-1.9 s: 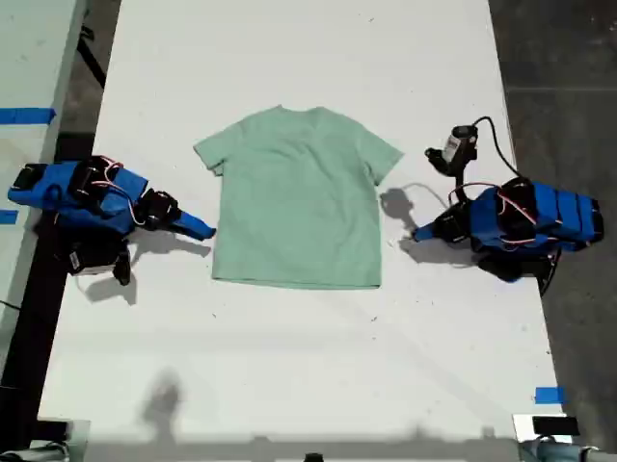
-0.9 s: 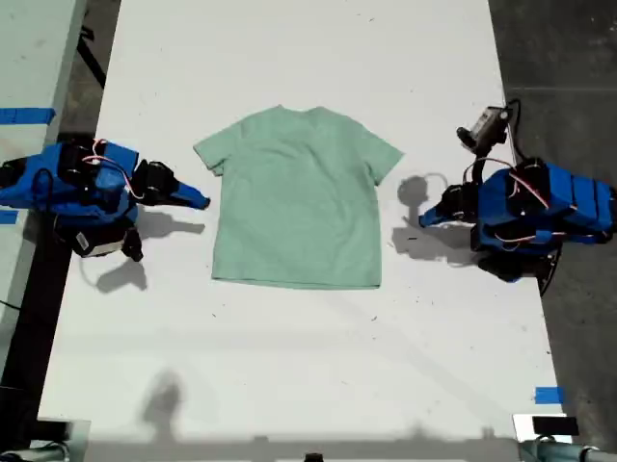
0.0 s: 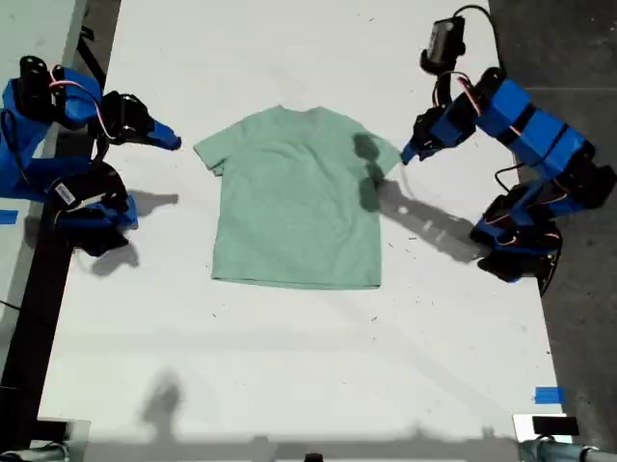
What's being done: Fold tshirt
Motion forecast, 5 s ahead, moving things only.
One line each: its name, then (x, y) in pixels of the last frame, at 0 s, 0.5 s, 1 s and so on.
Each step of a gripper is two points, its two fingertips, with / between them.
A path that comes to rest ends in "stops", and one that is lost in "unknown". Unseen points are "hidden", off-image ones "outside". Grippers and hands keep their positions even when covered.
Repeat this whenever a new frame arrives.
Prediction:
green t-shirt: (298, 196) (298, 196) (298, 196) (298, 196) (312, 192) (336, 184) stops
robot's left gripper: (174, 145)/(174, 145) (178, 144)/(180, 143) (184, 141)/(188, 140) (185, 138)/(189, 137) (185, 140)/(189, 138) (182, 143)/(187, 142) (183, 143)/(188, 142) (185, 143)/(192, 141) (196, 140)/(209, 138) (221, 116)/(236, 114) (245, 117)/(261, 116)
robot's right gripper: (421, 155)/(412, 156) (421, 139)/(394, 145) (411, 140)/(385, 148) (404, 144)/(379, 153) (406, 144)/(405, 144) (440, 124)/(438, 124) (378, 122)/(377, 123) (364, 148)/(336, 152) (406, 136)/(383, 139) (406, 170)/(387, 175) (413, 173)/(396, 178)

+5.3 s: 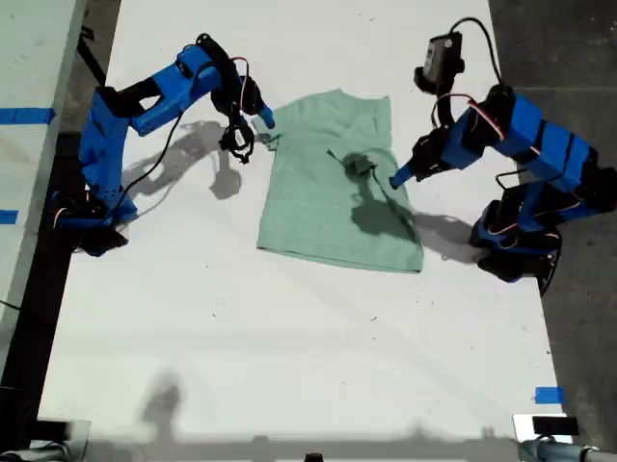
green t-shirt: (336, 183) (336, 183) (336, 183) (336, 183) (332, 182) (323, 182) (317, 185) (311, 188) (307, 190) stops
robot's left gripper: (249, 124)/(266, 123) (243, 133)/(261, 131) (235, 133)/(253, 132) (254, 125)/(273, 124) (252, 136)/(267, 137) (246, 137)/(247, 137) (226, 159)/(227, 159) (223, 135)/(224, 134) (278, 144)/(289, 145) (258, 137)/(281, 137) (237, 194)/(256, 196)
robot's right gripper: (418, 176)/(402, 180) (424, 179)/(410, 182) (431, 179)/(418, 181) (432, 179)/(420, 182) (432, 180)/(420, 183) (436, 180)/(425, 182) (437, 183)/(425, 185) (431, 186)/(419, 188) (431, 194)/(419, 197) (429, 196)/(417, 199) (422, 195)/(410, 199)

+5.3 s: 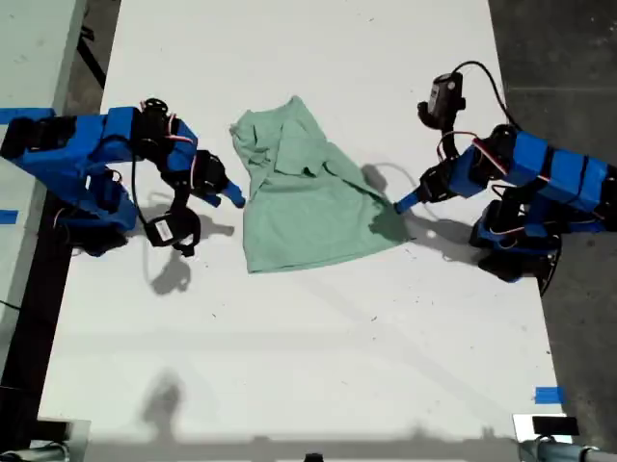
green t-shirt: (306, 191) (308, 191) (310, 191) (315, 195) (318, 199) (310, 201) (306, 201) (306, 201) (304, 202) (297, 205) (287, 210)
robot's left gripper: (218, 203)/(232, 203) (224, 216)/(247, 215) (225, 217)/(249, 216) (225, 217)/(249, 216) (224, 223)/(247, 222) (222, 229)/(246, 229) (219, 231)/(243, 231) (222, 242)/(247, 245) (236, 257)/(258, 260) (240, 261)/(241, 261) (220, 246)/(221, 246)
robot's right gripper: (423, 198)/(405, 205) (422, 212)/(401, 220) (419, 223)/(402, 231) (418, 230)/(417, 231) (395, 249)/(394, 249) (347, 273)/(337, 280) (360, 256)/(340, 271) (367, 235)/(349, 247) (370, 235)/(353, 245) (377, 236)/(361, 246) (376, 237)/(360, 247)

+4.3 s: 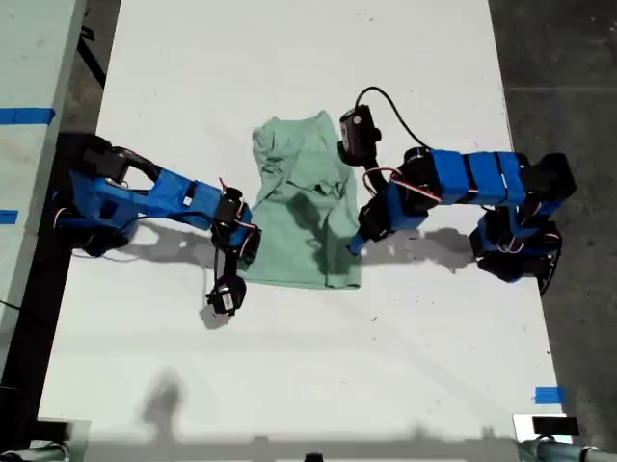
green t-shirt: (301, 203) (291, 208) (291, 209) (294, 209) (294, 209) (293, 209) (293, 209) (294, 209) (296, 210) (294, 211) (291, 213)
robot's left gripper: (243, 262)/(245, 262) (225, 249)/(225, 249) (249, 260)/(249, 260) (251, 269)/(269, 277) (241, 252)/(268, 259) (225, 250)/(245, 254) (236, 261)/(257, 265) (236, 268)/(251, 275) (248, 277)/(249, 277) (244, 299)/(245, 299) (250, 280)/(251, 281)
robot's right gripper: (375, 235)/(359, 246) (377, 237)/(361, 247) (375, 238)/(359, 248) (373, 239)/(358, 249) (372, 239)/(357, 249) (356, 248)/(345, 255) (345, 265)/(322, 279) (341, 277)/(318, 291) (333, 283)/(331, 284) (345, 300)/(343, 302) (335, 262)/(333, 263)

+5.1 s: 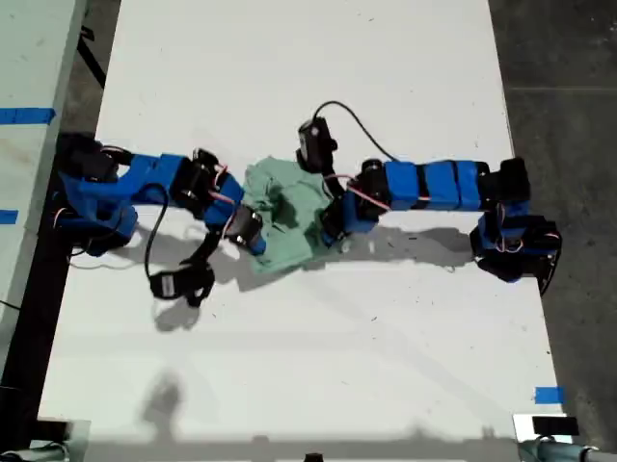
green t-shirt: (290, 214) (293, 181) stops
robot's left gripper: (256, 251)/(257, 251) (263, 140)/(264, 140) (213, 83)/(242, 73) (213, 175)/(215, 174) (207, 232)/(207, 232) stops
robot's right gripper: (331, 237)/(329, 238) (329, 164)/(325, 165) (395, 112)/(373, 111) (428, 177)/(412, 178) (433, 220)/(426, 220) (395, 209)/(395, 209) (345, 215)/(344, 215) (324, 200)/(323, 200) (316, 176)/(316, 177) (346, 91)/(346, 91) (331, 133)/(331, 133)

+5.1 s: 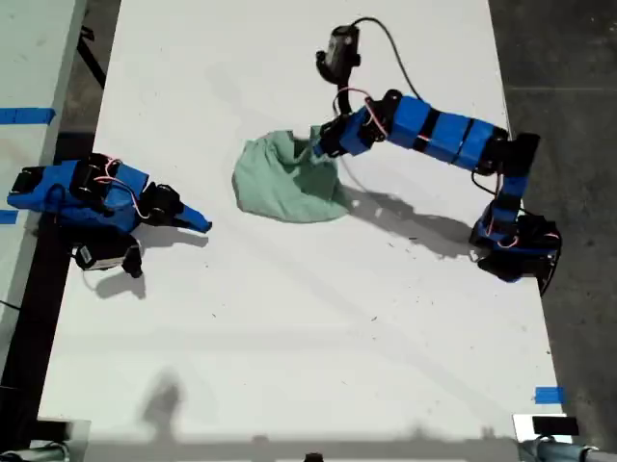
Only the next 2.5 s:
robot's right gripper: (316, 146)/(316, 146) (302, 177)/(302, 177) (307, 127)/(307, 127) (355, 130)/(355, 130) (415, 224)/(415, 224) (418, 243)/(415, 243)

